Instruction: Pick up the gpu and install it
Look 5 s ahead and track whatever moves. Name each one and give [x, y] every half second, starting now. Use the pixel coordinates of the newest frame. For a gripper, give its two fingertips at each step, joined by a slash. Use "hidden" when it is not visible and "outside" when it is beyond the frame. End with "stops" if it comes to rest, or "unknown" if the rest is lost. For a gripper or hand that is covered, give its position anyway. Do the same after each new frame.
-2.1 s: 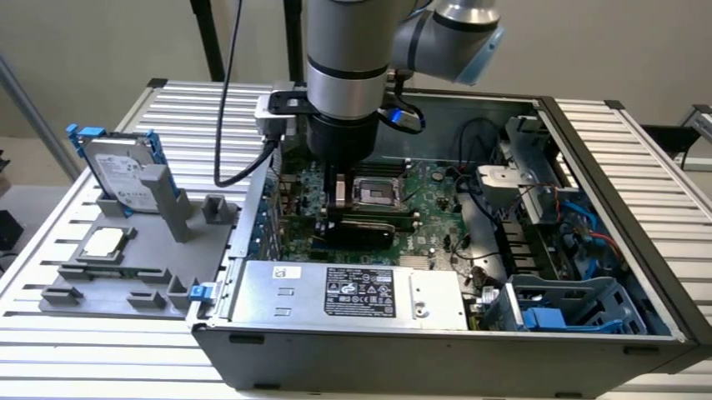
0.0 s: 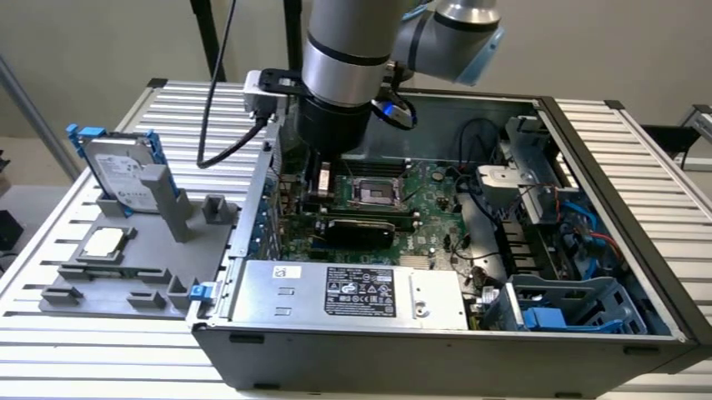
gripper: [312, 209]/[312, 209] [300, 208]/[299, 208] [293, 208]/[293, 208] [290, 206]/[290, 207] [289, 204]/[289, 205] stops

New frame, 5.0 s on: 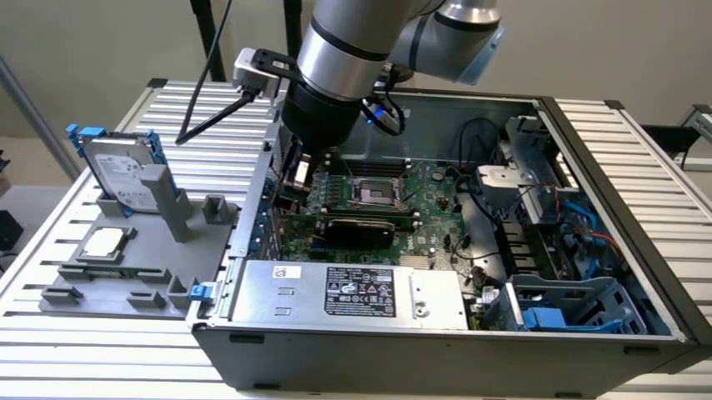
gripper: [283, 205]/[283, 205] [283, 203]/[283, 204] [283, 202]/[283, 202] [283, 201]/[283, 201] [283, 201]/[283, 202] [283, 201]/[283, 202] [280, 202]/[280, 202] [280, 202]/[280, 202] [285, 199]/[285, 200] [297, 199]/[297, 199] [313, 201]/[313, 202]

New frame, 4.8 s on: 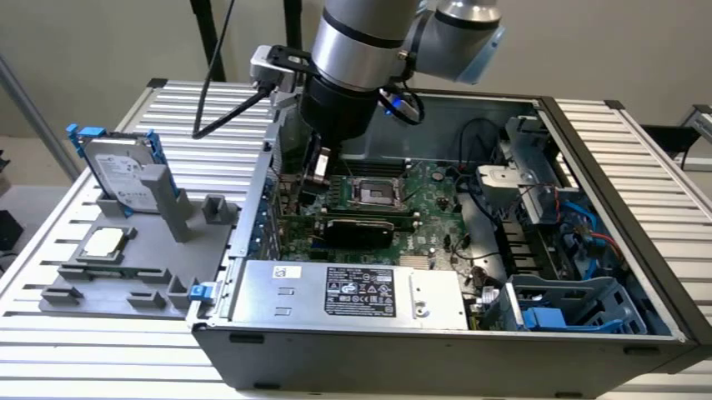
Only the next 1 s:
gripper: [307, 200]/[307, 201] [323, 202]/[323, 203] [340, 204]/[340, 204]

